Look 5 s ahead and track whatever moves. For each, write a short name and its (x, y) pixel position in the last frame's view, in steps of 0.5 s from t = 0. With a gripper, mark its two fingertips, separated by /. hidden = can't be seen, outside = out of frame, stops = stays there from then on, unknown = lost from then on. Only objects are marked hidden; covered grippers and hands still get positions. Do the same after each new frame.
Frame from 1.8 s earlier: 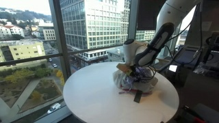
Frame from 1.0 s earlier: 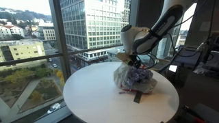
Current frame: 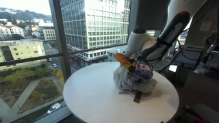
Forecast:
white plastic bag with red print: (134, 80) (134, 80) (133, 80) (133, 79) (131, 76) (127, 74) (123, 74) (122, 75) (121, 75) stops
purple patterned cloth: (139, 77) (139, 77) (136, 76) (136, 75) (136, 73) (134, 72) (131, 72) (128, 72) (125, 72) stops
gripper: (128, 74)/(121, 67) (125, 72)/(121, 67) (117, 73)/(117, 73) (118, 69)/(118, 69) (119, 57)/(119, 57) (119, 47)/(119, 46) (117, 58)/(116, 56) (125, 69)/(121, 62) (133, 78)/(126, 71) (134, 79)/(126, 73) (139, 80)/(130, 76)

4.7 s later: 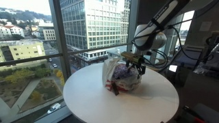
white plastic bag with red print: (120, 76) (120, 76) (120, 76) (120, 76) (120, 76) (122, 76) (124, 75) (127, 73) (128, 72) (130, 72) (132, 73)
purple patterned cloth: (123, 72) (123, 72) (123, 73) (123, 73) (123, 73) (126, 73) (130, 73) (130, 73) hidden hidden hidden
gripper: (138, 78)/(129, 73) (139, 82)/(129, 78) (137, 86)/(127, 82) (136, 83)/(127, 78) (139, 85)/(130, 82) (145, 82)/(140, 81) (150, 72)/(149, 72) (153, 59)/(152, 59) (153, 43)/(152, 44) (153, 47)/(152, 48) (150, 54)/(144, 54)

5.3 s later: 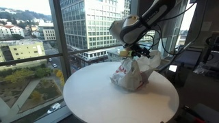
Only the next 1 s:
gripper: (149, 57)/(141, 57) (144, 64)/(136, 62) (138, 66)/(130, 61)

